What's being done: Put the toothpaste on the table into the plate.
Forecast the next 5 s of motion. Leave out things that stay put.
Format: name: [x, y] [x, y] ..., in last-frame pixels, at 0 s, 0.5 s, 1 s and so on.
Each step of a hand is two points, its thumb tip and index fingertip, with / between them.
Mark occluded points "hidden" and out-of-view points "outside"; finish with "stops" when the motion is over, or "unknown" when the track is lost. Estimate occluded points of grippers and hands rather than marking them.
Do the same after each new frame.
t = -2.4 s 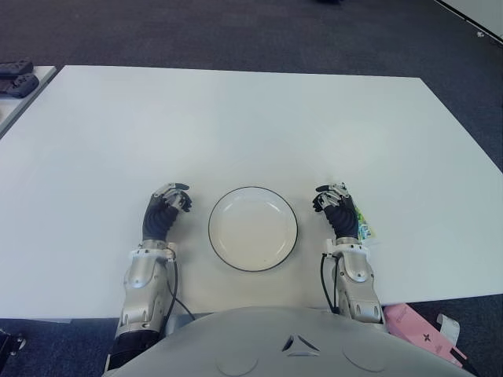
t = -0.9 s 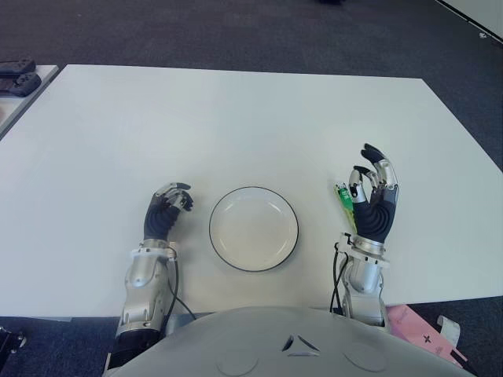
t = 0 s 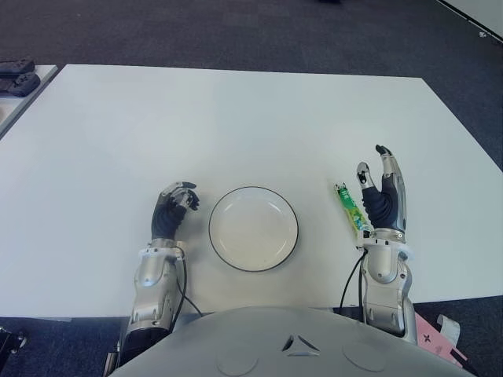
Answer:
green toothpaste tube: [353, 212] [353, 212] [353, 212] [353, 212] [353, 212] [353, 212] [353, 212] [353, 212] [353, 212] [376, 208] [381, 212]
left robot hand: [189, 192]/[196, 186] [189, 193]/[196, 187] [189, 194]/[196, 187] [189, 195]/[196, 188] [187, 197]/[195, 190] [186, 198]/[194, 191] [184, 200]/[193, 193] [184, 200]/[193, 193] [182, 200]/[190, 193] stops
right robot hand: [362, 163]/[377, 146] [351, 184]/[364, 173] [339, 186]/[354, 181] [336, 198]/[352, 188] [334, 203]/[350, 191] [331, 203]/[349, 190] [330, 200]/[350, 186] [330, 196]/[349, 182] [331, 196]/[347, 181] [351, 199]/[355, 187] [357, 199]/[360, 188]

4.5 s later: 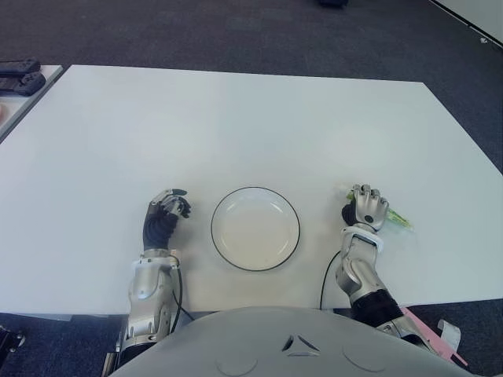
green toothpaste tube: [376, 208] [381, 212] [383, 213] [382, 211] [376, 205] [355, 196] [326, 187] [296, 178] [278, 186] [268, 206] [267, 216]
right robot hand: [351, 199]/[355, 187] [357, 199]/[360, 188] [362, 198]/[363, 188] [363, 196]/[363, 187] [358, 191]/[357, 181] [339, 187]/[335, 177] [312, 183]/[302, 174] [284, 179]/[269, 171] [267, 191]/[250, 184] [257, 213]/[241, 209] [255, 226]/[238, 212]

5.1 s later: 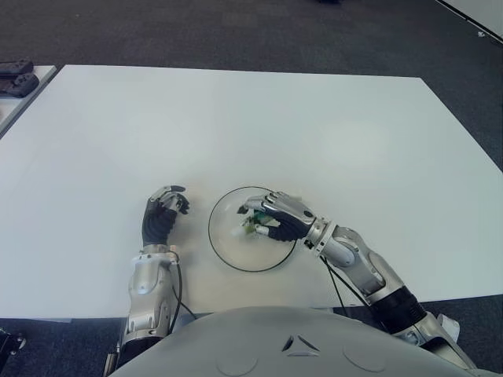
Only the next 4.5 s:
green toothpaste tube: [267, 217] [264, 226] stops
right robot hand: [255, 228]/[238, 211] [247, 229]/[240, 192] [251, 229]/[243, 188] [268, 213]/[272, 158] [291, 181]/[291, 160] [315, 177]/[310, 165] [330, 179]/[324, 170] [335, 182]/[329, 176] [337, 186]/[331, 179] [339, 187]/[334, 180]

